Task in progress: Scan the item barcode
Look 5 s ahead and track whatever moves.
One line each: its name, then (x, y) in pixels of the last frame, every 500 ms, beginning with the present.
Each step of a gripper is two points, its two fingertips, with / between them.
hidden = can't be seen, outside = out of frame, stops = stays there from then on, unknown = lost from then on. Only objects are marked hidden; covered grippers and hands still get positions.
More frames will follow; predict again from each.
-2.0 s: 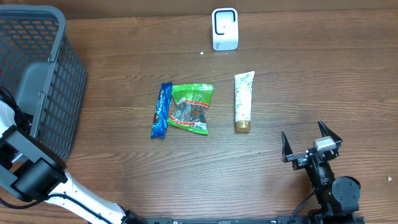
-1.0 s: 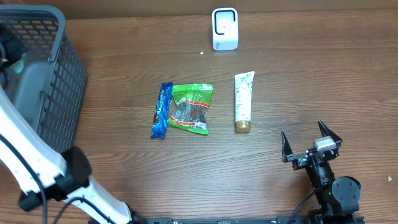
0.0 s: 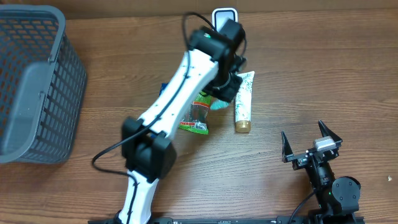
teal packet: (221, 94) (221, 116) stops
robot's left gripper: (225, 100)/(226, 100) (210, 106)/(235, 113) (206, 87)/(236, 96) (142, 70)/(184, 70) (69, 77)/(111, 63) (34, 70)/(67, 62) (47, 61)/(83, 56) (50, 64)/(86, 58) stops

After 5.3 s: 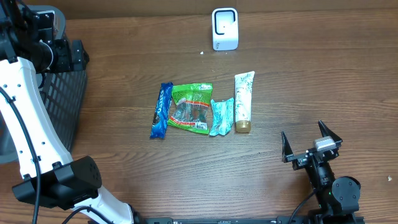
robot's right gripper: (283, 132)/(317, 122) (281, 131)/(315, 119) (270, 123)/(299, 104) (250, 82)/(271, 72) (244, 91)/(265, 91) (237, 97)/(259, 93) (234, 98)/(254, 94) (239, 95)/(246, 94) (240, 94)/(258, 92) (242, 85)/(247, 84) (241, 89)/(241, 89)

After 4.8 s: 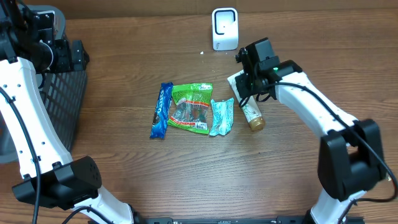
white tube with gold cap: (246, 100) (246, 100) (246, 100) (246, 101) (247, 101) (246, 98) (246, 90) (259, 99) (256, 101) (253, 103) (250, 106)
robot's right gripper: (242, 85)/(243, 85) (239, 92)/(239, 92) (239, 94)/(239, 94) (236, 96)/(254, 91) (240, 115)/(260, 108) (248, 111)/(250, 110) (249, 100)/(250, 101) (261, 106)/(264, 107) (260, 91)/(271, 90) (234, 108)/(249, 96) (243, 109)/(256, 99)

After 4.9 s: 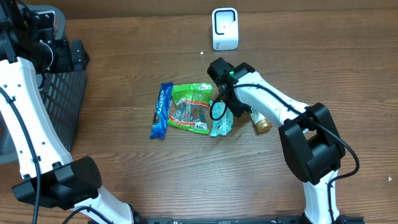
white tube with gold cap: (250, 105) (251, 107) (252, 109) (252, 109) (253, 109) (247, 109) (245, 109) (254, 107) (264, 103) stops
robot's right gripper: (243, 109)/(256, 99) (248, 112)/(261, 102) (241, 102)/(256, 90) (239, 110)/(251, 101) (250, 106)/(253, 104) (247, 105)/(247, 105) (248, 92)/(248, 92) (252, 97)/(268, 102) (261, 83)/(287, 88) (270, 94)/(274, 94) (262, 97)/(262, 97)

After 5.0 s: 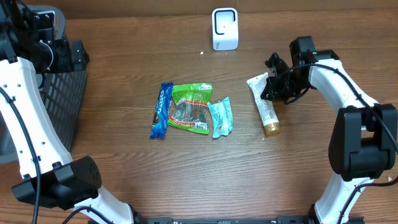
white tube with gold cap: (264, 103) (265, 104) (267, 106) (268, 108) (272, 113) (273, 112) (277, 104) (279, 93) (279, 93) (287, 97) (287, 97)
robot's right gripper: (262, 97)/(262, 97) (256, 92)/(256, 92) (256, 90)/(256, 90) (258, 95)/(258, 95) (251, 105)/(251, 105) (263, 141)/(263, 141) (295, 116)/(295, 116) (298, 89)/(304, 91) (260, 83)/(267, 85) (260, 109)/(267, 111) (284, 70)/(299, 76)

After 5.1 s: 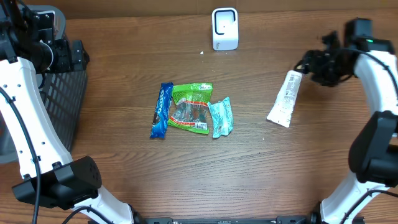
white tube with gold cap: (287, 97) (286, 97) (284, 98) (282, 99) (280, 100) (286, 99) (287, 40) (273, 28) (259, 16) (246, 4) (243, 11)
robot's right gripper: (294, 69)/(310, 77) (285, 83)/(298, 88) (284, 87)/(291, 90) (287, 91)/(295, 96) (282, 95)/(286, 98) (289, 92)/(289, 92) (286, 33)/(287, 33) outside outside (241, 2)/(241, 1) (236, 14)/(237, 14)

